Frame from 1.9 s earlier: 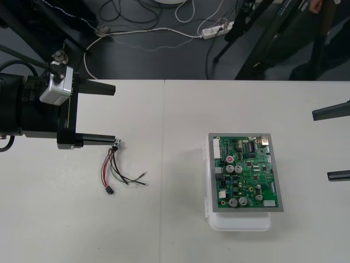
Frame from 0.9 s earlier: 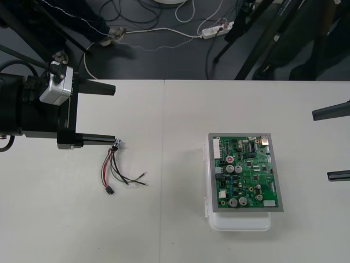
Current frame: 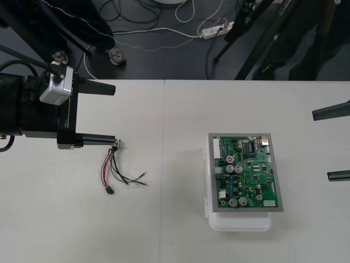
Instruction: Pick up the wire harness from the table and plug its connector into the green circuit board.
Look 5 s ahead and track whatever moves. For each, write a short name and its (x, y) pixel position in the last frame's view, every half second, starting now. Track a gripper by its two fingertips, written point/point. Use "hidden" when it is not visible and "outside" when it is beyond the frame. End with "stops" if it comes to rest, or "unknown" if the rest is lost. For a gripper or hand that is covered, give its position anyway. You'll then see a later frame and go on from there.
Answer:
robot's left gripper: (112, 140)/(113, 97) (112, 140)/(113, 97) (112, 140)/(113, 97) (112, 144)/(114, 102) (96, 140)/(97, 101) (83, 136)/(93, 101) (77, 131)/(100, 103) (87, 137)/(117, 126) (94, 137)/(120, 141) (94, 133)/(120, 136) (100, 140)/(125, 143)
robot's right gripper: (325, 171)/(312, 118) (325, 171)/(312, 118) (324, 173)/(311, 120) (323, 176)/(310, 124) (337, 179)/(318, 123) (334, 187)/(317, 129) (325, 186)/(311, 127) (317, 177)/(304, 121) (313, 166)/(301, 112) (304, 169)/(291, 117) (303, 169)/(291, 117)

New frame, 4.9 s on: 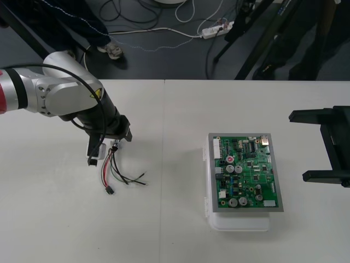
multicoloured wire harness: (118, 167) (118, 167) (118, 167) (118, 167) (118, 167) (118, 167) (118, 167) (116, 163) (117, 142) (107, 121) (118, 107)
robot's left gripper: (100, 139)/(125, 142) (99, 145)/(123, 149) (102, 142)/(126, 146) (102, 141)/(125, 145) (101, 140)/(123, 144) (102, 145)/(123, 149) (110, 147)/(120, 148) (108, 144)/(117, 146) (109, 121)/(119, 121) (92, 98)/(103, 94) (80, 89)/(89, 79)
robot's right gripper: (303, 169)/(291, 117) (303, 169)/(291, 117) (304, 168)/(292, 117) (306, 167)/(294, 115) (309, 170)/(297, 112) stops

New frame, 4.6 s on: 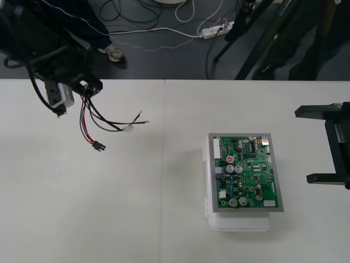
multicoloured wire harness: (104, 117) (121, 104) (138, 92) (154, 84) (166, 104) (201, 147) (223, 174) (225, 179) stops
robot's left gripper: (87, 96)/(97, 91) (80, 96)/(88, 83) (108, 111)/(112, 94) (135, 132)/(137, 112) (150, 161)/(153, 146) (190, 217)/(193, 200) (204, 236)/(207, 226) (207, 245)/(212, 234) stops
robot's right gripper: (308, 171)/(298, 113) (309, 171)/(297, 113) (310, 171)/(297, 114) (310, 171)/(296, 114) (316, 170)/(299, 113) (317, 163)/(299, 103) (316, 156)/(289, 94) (286, 165)/(256, 121) (280, 154)/(248, 108) (283, 144)/(243, 100) (278, 151)/(235, 108)

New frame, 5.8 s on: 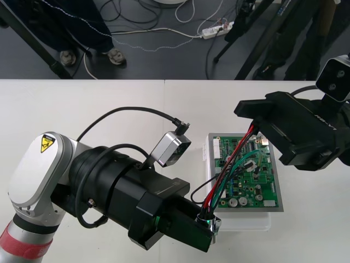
multicoloured wire harness: (225, 178) (227, 177) (228, 175) (227, 167) (226, 161) (239, 174) (247, 166) (239, 150) (233, 148) (228, 145) (225, 143)
robot's left gripper: (206, 246)/(212, 235) (205, 246)/(212, 235) (204, 248)/(213, 234) (186, 230)/(200, 191) (161, 178)/(165, 147) (158, 142)/(157, 112) (181, 136)/(176, 102) (210, 136)/(197, 96) (237, 149)/(222, 103) (236, 143)/(227, 114) (234, 138)/(229, 117)
robot's right gripper: (282, 151)/(241, 110) (264, 133)/(258, 127) (265, 132)/(259, 126) (266, 132)/(260, 126) (271, 151)/(265, 145) (286, 162)/(280, 156) (287, 149)/(283, 142) (261, 133)/(259, 127) (244, 127)/(243, 120) (244, 128)/(243, 121) (245, 135)/(244, 128)

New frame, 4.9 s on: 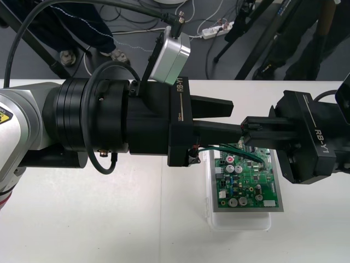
multicoloured wire harness: (224, 144) (226, 141) (227, 139) (227, 137) (227, 136) (226, 138) (225, 141) (223, 145) (223, 145) (224, 142) (216, 139)
robot's left gripper: (234, 138)/(229, 117) (235, 137)/(230, 119) (238, 144)/(233, 125) (238, 141)/(233, 123) (239, 137)/(234, 119) (240, 140)/(236, 122) (240, 139)/(237, 126) (238, 132)/(238, 130) (239, 131)/(238, 129) (239, 128)/(239, 126) (232, 132)/(232, 130)
robot's right gripper: (245, 132)/(244, 125) (248, 138)/(246, 130) (251, 124)/(249, 117) (251, 124)/(249, 117) (250, 124)/(249, 117) (249, 125)/(248, 118) (249, 124)/(248, 117) (249, 125)/(248, 118) (250, 128)/(248, 115) (257, 161)/(244, 102) (280, 184)/(262, 132)

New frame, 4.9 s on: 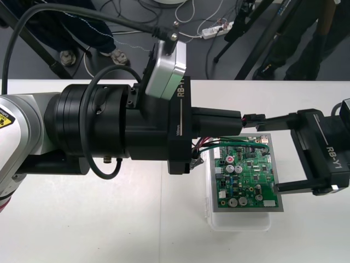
multicoloured wire harness: (224, 141) (187, 130) (148, 137) (132, 154) (136, 165) (146, 174) (164, 180) (174, 177) (181, 176) (185, 175) (189, 178)
robot's left gripper: (236, 131)/(236, 129) (195, 119)/(195, 117) (142, 124)/(142, 123) (127, 146)/(127, 144) (133, 163)/(133, 162) (143, 173)/(143, 172) (162, 182)/(163, 181) (170, 175)/(171, 174) (183, 179)/(184, 178) (188, 175)/(188, 174) (194, 181)/(194, 180)
robot's right gripper: (272, 182)/(257, 127) (305, 189)/(287, 143) (314, 180)/(303, 137) (322, 187)/(310, 147) (320, 188)/(310, 151) (308, 186)/(300, 149) (306, 195)/(295, 159) (289, 189)/(284, 155) (282, 185)/(277, 151) (281, 182)/(276, 148) (279, 182)/(274, 148)

